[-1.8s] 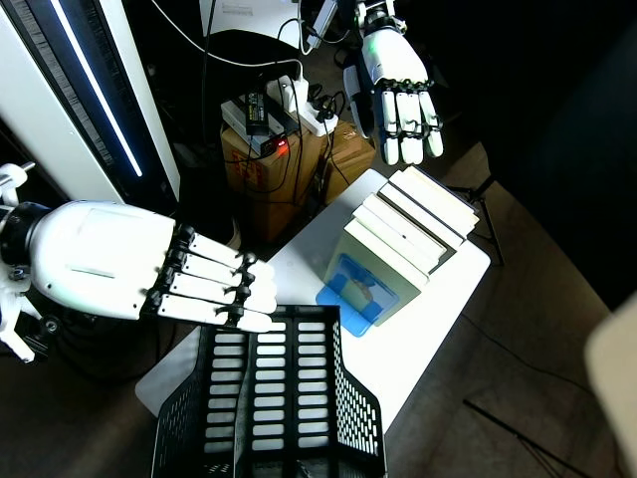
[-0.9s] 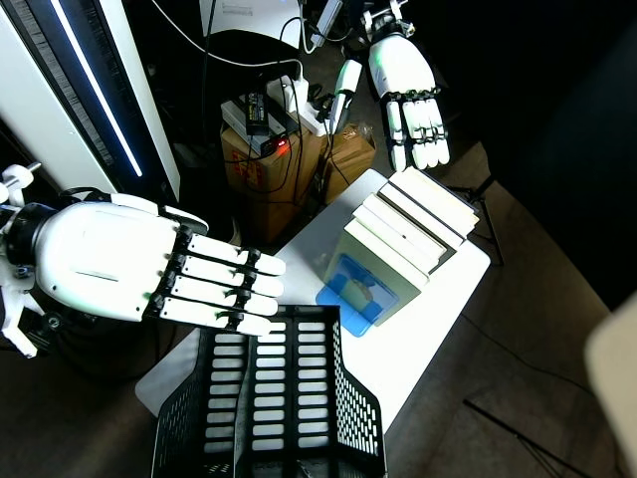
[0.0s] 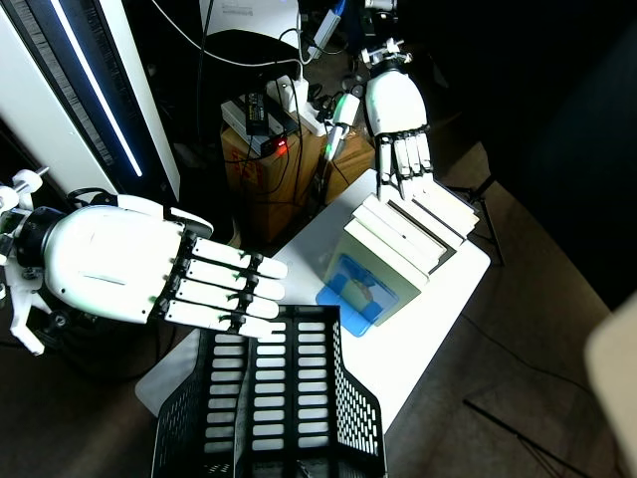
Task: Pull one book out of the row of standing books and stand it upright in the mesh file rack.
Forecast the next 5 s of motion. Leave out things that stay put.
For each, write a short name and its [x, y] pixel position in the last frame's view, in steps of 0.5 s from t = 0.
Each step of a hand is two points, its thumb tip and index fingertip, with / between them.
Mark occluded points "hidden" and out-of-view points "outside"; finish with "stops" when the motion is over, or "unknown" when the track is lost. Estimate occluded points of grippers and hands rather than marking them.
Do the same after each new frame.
beige hardcover book: [398, 241] [398, 241] [392, 238] [382, 233] [368, 224] [361, 220] stops
left robot hand: [212, 230]/[288, 271] [212, 230]/[288, 271] [212, 230]/[288, 271] [212, 230]/[288, 271] [212, 230]/[287, 272] [224, 225]/[296, 258] [256, 211]/[318, 222] [283, 196]/[340, 190] [293, 185]/[356, 173] [305, 183]/[367, 156] [311, 186]/[368, 152]
right robot hand: [327, 160]/[384, 201] [326, 164]/[375, 206] [318, 159]/[367, 201] [305, 149]/[353, 192] [288, 136]/[332, 181] [302, 129]/[345, 167] [355, 121]/[404, 148] [403, 115]/[458, 131] [429, 112]/[482, 126] stops

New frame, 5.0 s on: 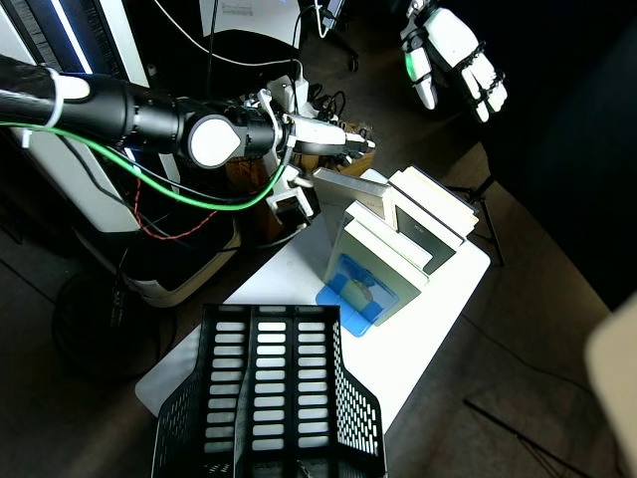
beige hardcover book: [361, 220] [361, 220] [361, 221] [361, 222] [361, 222] [356, 227] [355, 230] [363, 228] [371, 226] [385, 223] [413, 214]
left robot hand: [313, 186]/[367, 152] [317, 192]/[369, 163] [322, 199]/[376, 182] [326, 206]/[378, 190] [327, 207]/[378, 191] [328, 210]/[373, 195] [330, 212]/[369, 196] [334, 211]/[370, 191] [339, 211]/[371, 185] [350, 209]/[376, 176] [375, 201]/[391, 155]
right robot hand: [432, 109]/[485, 122] [431, 110]/[485, 122] [429, 111]/[482, 123] [427, 112]/[481, 125] [428, 113]/[482, 125] [429, 127]/[483, 143] [430, 138]/[485, 157] stops

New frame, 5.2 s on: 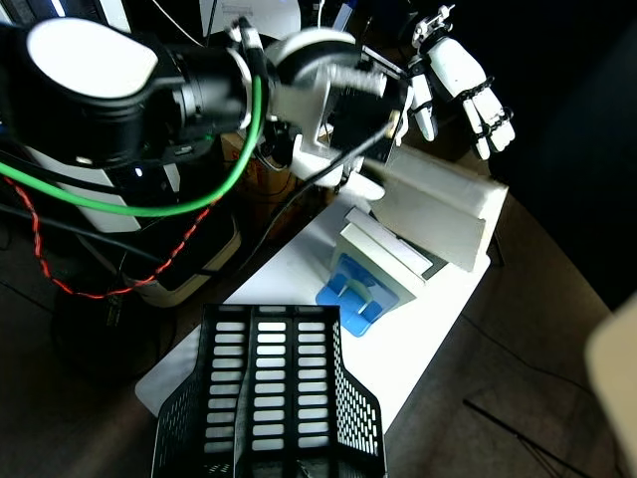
beige hardcover book: [424, 206] [413, 198] [410, 232] [409, 288] [405, 333] [376, 372] [353, 380] [334, 375] [317, 374] [317, 402] [326, 401]
left robot hand: [384, 193]/[397, 144] [400, 186]/[399, 129] [406, 222]/[408, 159] [400, 279]/[410, 219] [385, 325]/[401, 273] [357, 370]/[396, 321] [333, 380]/[382, 347] [311, 374]/[363, 364] [292, 372]/[347, 382] [296, 397]/[352, 416] [309, 403]/[358, 431]
right robot hand: [431, 140]/[485, 159] [433, 140]/[489, 159] [432, 140]/[489, 159] [431, 140]/[487, 158] [430, 139]/[485, 157] [425, 140]/[480, 159] [423, 140]/[477, 159] stops

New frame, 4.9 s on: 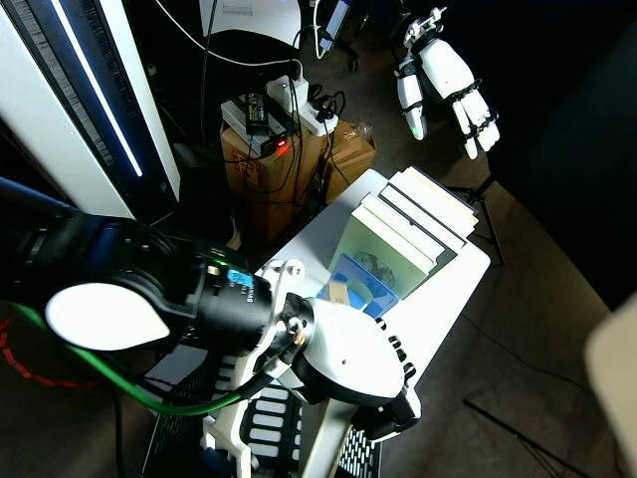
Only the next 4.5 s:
beige hardcover book: [327, 400] [317, 406] [317, 406] [328, 418] [330, 418] [325, 422] [321, 424] stops
black mesh file rack: [268, 407] [268, 409] [268, 409] [273, 418] stops
left robot hand: [310, 403]/[359, 431] [302, 402]/[349, 431] [307, 395]/[359, 419] [304, 435]/[365, 447] [324, 434]/[402, 442] [308, 431]/[446, 428] [295, 422]/[431, 409] [293, 360]/[397, 344] [290, 298]/[364, 278] [289, 261]/[343, 239]
right robot hand: [420, 139]/[473, 158] [421, 138]/[474, 157] [419, 137]/[471, 157] [419, 138]/[471, 157] [419, 138]/[472, 156] [418, 138]/[471, 157] [415, 137]/[468, 156] [396, 131]/[455, 147] [378, 124]/[442, 139] [366, 121]/[434, 133]

